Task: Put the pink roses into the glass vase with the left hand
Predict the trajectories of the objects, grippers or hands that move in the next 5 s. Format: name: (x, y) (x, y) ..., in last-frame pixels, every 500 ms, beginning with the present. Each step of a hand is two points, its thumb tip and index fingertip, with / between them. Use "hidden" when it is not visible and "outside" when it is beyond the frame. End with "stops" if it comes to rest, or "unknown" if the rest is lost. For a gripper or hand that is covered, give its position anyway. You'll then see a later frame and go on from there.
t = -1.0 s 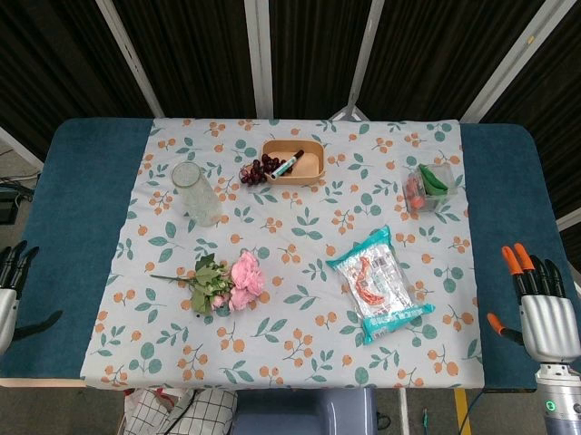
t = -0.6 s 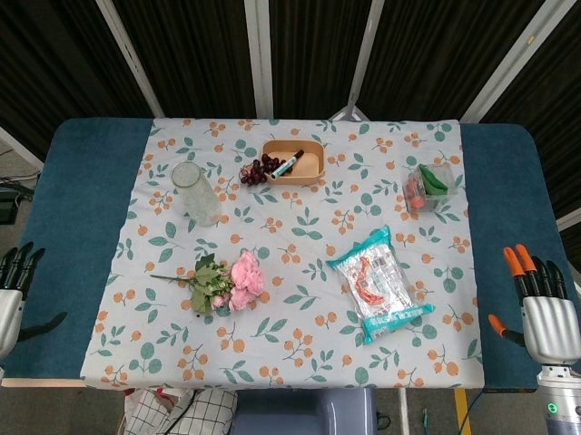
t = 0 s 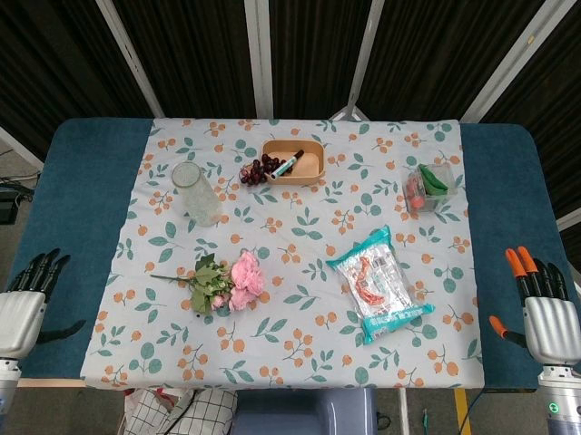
pink rose bouquet: (223, 282) (223, 282) (223, 282) (223, 281) (226, 276) (233, 251) (211, 185) (199, 127) (199, 105) (212, 119) (194, 135)
left robot hand: (84, 322)/(69, 256) (154, 322)/(163, 261) (212, 310)/(221, 252) (224, 296)/(231, 260) (231, 289)/(237, 259) (228, 273)/(228, 226) (196, 208)/(192, 164) (182, 151)/(174, 113) (184, 129)/(174, 95) (196, 140)/(190, 110) (179, 156)/(172, 125)
right robot hand: (492, 318)/(509, 250) (494, 319)/(512, 251) (497, 318)/(516, 251) (497, 318)/(518, 250) (499, 317)/(521, 249) (496, 317)/(517, 250) (501, 311)/(525, 245) (511, 306)/(540, 242) (507, 304)/(533, 240) (510, 304)/(537, 241) (510, 306)/(539, 242)

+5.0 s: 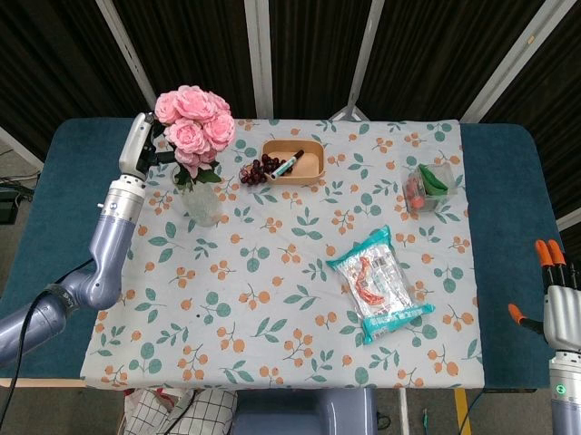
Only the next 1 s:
pink rose bouquet: (194, 135) (212, 168) (212, 168)
left robot hand: (179, 156)/(172, 125) (184, 179)/(183, 121) (138, 181)/(121, 124)

